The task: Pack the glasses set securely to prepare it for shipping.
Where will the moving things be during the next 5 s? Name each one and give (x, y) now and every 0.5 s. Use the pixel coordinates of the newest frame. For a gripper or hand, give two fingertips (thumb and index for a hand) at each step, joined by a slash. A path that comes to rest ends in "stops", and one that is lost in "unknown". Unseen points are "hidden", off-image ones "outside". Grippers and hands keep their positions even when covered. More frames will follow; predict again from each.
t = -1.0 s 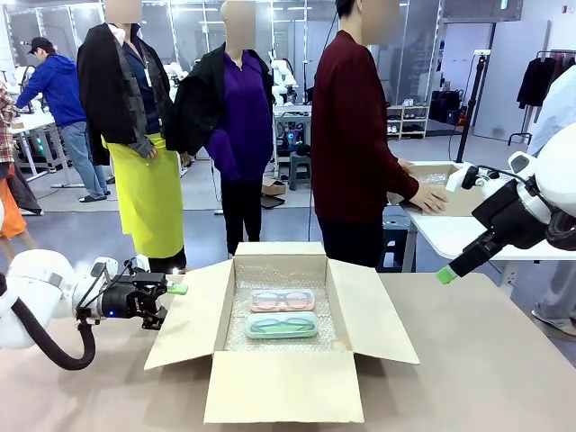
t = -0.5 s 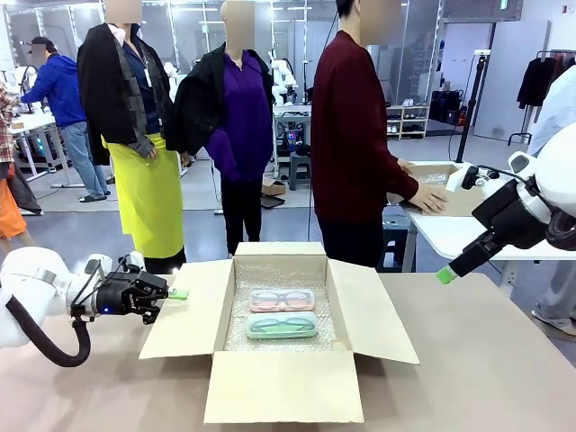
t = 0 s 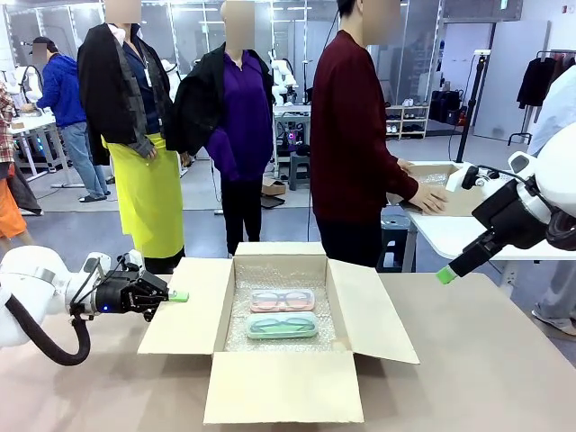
cardboard box holding glasses cases: (281, 317) (275, 315) (238, 317) (189, 325) (162, 321) (129, 323) (121, 323) (121, 327) stops
pink glasses case: (282, 301) (277, 298) (244, 301) (203, 307) (176, 303) (144, 306) (140, 307) stops
green glasses case: (282, 326) (277, 324) (240, 326) (192, 335) (166, 330) (130, 333) (123, 333) stops
empty cardboard box lined with bubble wrap: (436, 188) (436, 188) (436, 188) (436, 188) (436, 186) (427, 185) (367, 207) (351, 246) (321, 291) (313, 304) (310, 309)
hand on the left: (440, 186)/(448, 199) (440, 186)/(448, 199) (439, 186)/(448, 199) (435, 184)/(444, 197) (427, 179)/(437, 191) (421, 174)/(431, 184) (345, 179)/(344, 193) (277, 201)/(273, 219) (253, 214)/(245, 221) (252, 222)/(248, 228) (255, 230)/(257, 237)
hand on the right: (409, 172)/(415, 165) (409, 172)/(415, 165) (409, 172)/(415, 165) (408, 172)/(414, 167) (408, 173)/(414, 171) (435, 171)/(444, 170) (427, 197)/(436, 205) (394, 227)/(403, 227) (361, 251)/(372, 250) (366, 254)/(375, 254) (380, 251)/(387, 252)
robot's left gripper: (187, 297)/(187, 298) (184, 295)/(184, 296) (145, 290)/(145, 291) (85, 290)/(85, 292) (61, 297)/(61, 298) (22, 296)/(22, 297) (17, 296)/(18, 297) (11, 288)/(13, 300) outside outside (0, 251)/outside

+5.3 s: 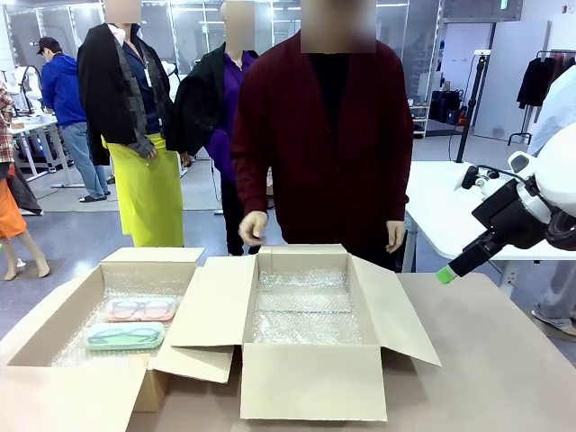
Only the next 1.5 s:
hand on the left: (256, 235)/(263, 242) (296, 244)/(290, 255) (325, 240)/(321, 252) (336, 239)/(331, 250)
hand on the right: (389, 249)/(393, 251) (385, 243)/(387, 249) (385, 238)/(386, 244) (388, 234)/(389, 239)

